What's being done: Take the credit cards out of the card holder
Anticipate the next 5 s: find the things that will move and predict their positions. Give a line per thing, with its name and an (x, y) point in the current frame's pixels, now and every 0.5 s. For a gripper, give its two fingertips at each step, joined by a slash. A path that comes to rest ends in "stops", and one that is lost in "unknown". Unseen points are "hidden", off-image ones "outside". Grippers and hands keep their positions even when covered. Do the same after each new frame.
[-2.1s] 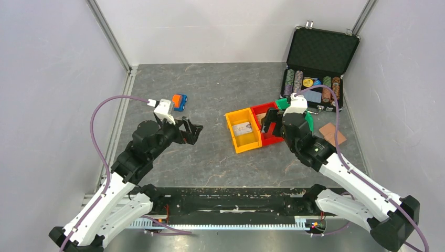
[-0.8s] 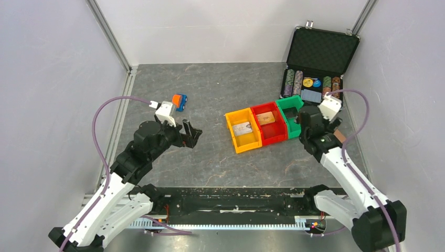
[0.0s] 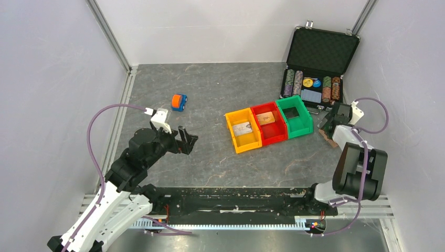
brown leather card holder: (332, 134) (332, 134) (333, 139) (329, 146) (311, 147) (286, 155) (261, 169) (252, 173) (248, 175) (248, 174) (244, 173)
robot's left gripper: (179, 131)/(197, 136) (178, 132)/(196, 136) (178, 132)/(196, 136) (177, 132)/(195, 136) (177, 132)/(195, 136) (176, 132)/(194, 136) (178, 132)/(195, 137) (185, 136)/(203, 140) (190, 144)/(206, 145) (192, 147)/(208, 147) (195, 150)/(210, 151)
robot's right gripper: (327, 129)/(342, 141) (326, 124)/(342, 137) (327, 127)/(342, 139) (323, 138)/(336, 150) (304, 138)/(317, 147) (279, 146)/(293, 152) (252, 165)/(267, 166) (236, 176)/(247, 165) (250, 175)/(256, 172) (252, 178)/(256, 177) (244, 174)/(249, 173)

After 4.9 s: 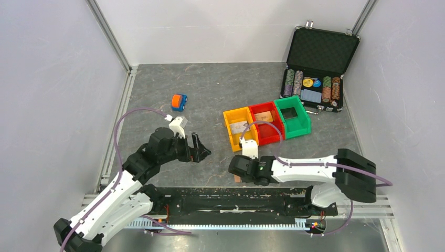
brown leather card holder: (245, 173) (240, 174) (235, 175) (228, 177) (225, 178) (225, 179) (230, 176) (235, 177) stops
robot's left gripper: (195, 150)/(210, 151) (194, 150)/(210, 151) (196, 153)/(210, 153) (201, 163)/(210, 162) (211, 169)/(215, 167) (216, 175)/(218, 174) (221, 177)/(222, 177) (223, 177)/(224, 176) (213, 176)/(221, 174) (210, 175)/(219, 173) (205, 171)/(214, 169)
robot's right gripper: (244, 174)/(249, 173) (245, 173)/(245, 173) (238, 175)/(238, 175) (230, 175)/(230, 175) (225, 175)/(225, 175) (225, 176)/(225, 176) (229, 173)/(229, 173) (236, 173)/(236, 173) (235, 171)/(235, 171) (229, 168)/(231, 166) (235, 172)/(240, 170)

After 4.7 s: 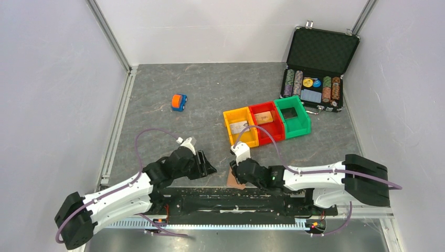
brown leather card holder: (237, 176) (237, 176) (234, 176) (231, 177) stops
robot's left gripper: (207, 172)/(216, 170) (205, 171)/(214, 169) (205, 171)/(214, 169) (208, 172)/(216, 170) (218, 172)/(222, 172) (216, 174)/(223, 173) (216, 175)/(223, 173) (216, 176)/(223, 174) (217, 175)/(223, 173) stops
robot's right gripper: (232, 171)/(237, 168) (237, 174)/(243, 171) (240, 173)/(241, 172) (235, 172)/(235, 172) (228, 174)/(228, 174) (240, 171)/(240, 171) (247, 172)/(253, 170) (235, 172)/(241, 169) (231, 175)/(237, 173) (236, 178)/(240, 177) (234, 178)/(237, 176)

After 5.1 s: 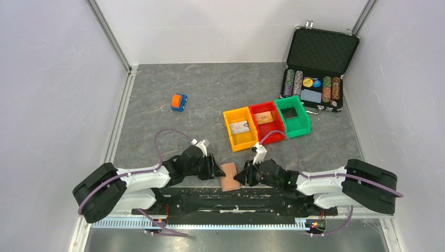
brown leather card holder: (230, 177) (229, 176) (229, 175) (238, 171) (239, 168) (238, 169) (234, 170) (234, 170) (232, 170) stops
robot's left gripper: (220, 175)/(225, 174) (220, 175)/(227, 173) (221, 171)/(230, 169) (218, 170)/(228, 167) (214, 171)/(224, 168) (209, 169)/(220, 166) (206, 167)/(218, 164) (211, 165)/(220, 163) (211, 170)/(217, 169) stops
robot's right gripper: (234, 177)/(237, 176) (231, 174)/(234, 174) (229, 172)/(229, 172) (242, 166)/(242, 166) (234, 167)/(236, 166) (222, 172)/(227, 169) (218, 176)/(224, 172) (218, 177)/(224, 174) (222, 171)/(229, 167) (230, 167)/(240, 162) (227, 172)/(234, 169)

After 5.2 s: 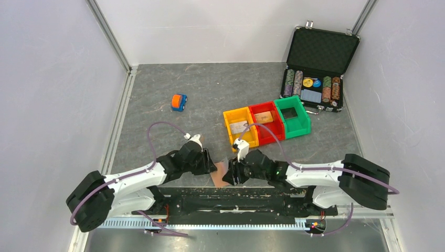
robot's right gripper: (223, 178)/(229, 174) (221, 181)/(226, 177) (218, 180)/(223, 176) (224, 174)/(230, 170) (224, 173)/(229, 169) (226, 169)/(235, 164) (231, 171)/(239, 168) (223, 178)/(229, 174) (219, 180)/(225, 176) (219, 182)/(225, 178) (219, 176)/(226, 171)

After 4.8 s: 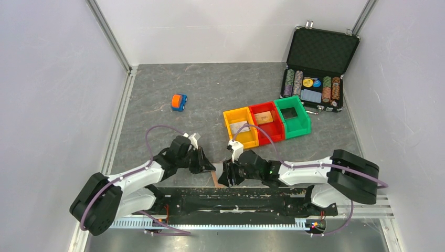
robot's right gripper: (218, 180)/(225, 176) (231, 169)/(238, 166) (239, 170)/(246, 167) (240, 171)/(247, 168) (238, 171)/(243, 169) (230, 174)/(234, 172) (223, 177)/(228, 173) (226, 172)/(231, 169) (229, 168)/(233, 166) (230, 171)/(234, 169) (229, 172)/(233, 170)

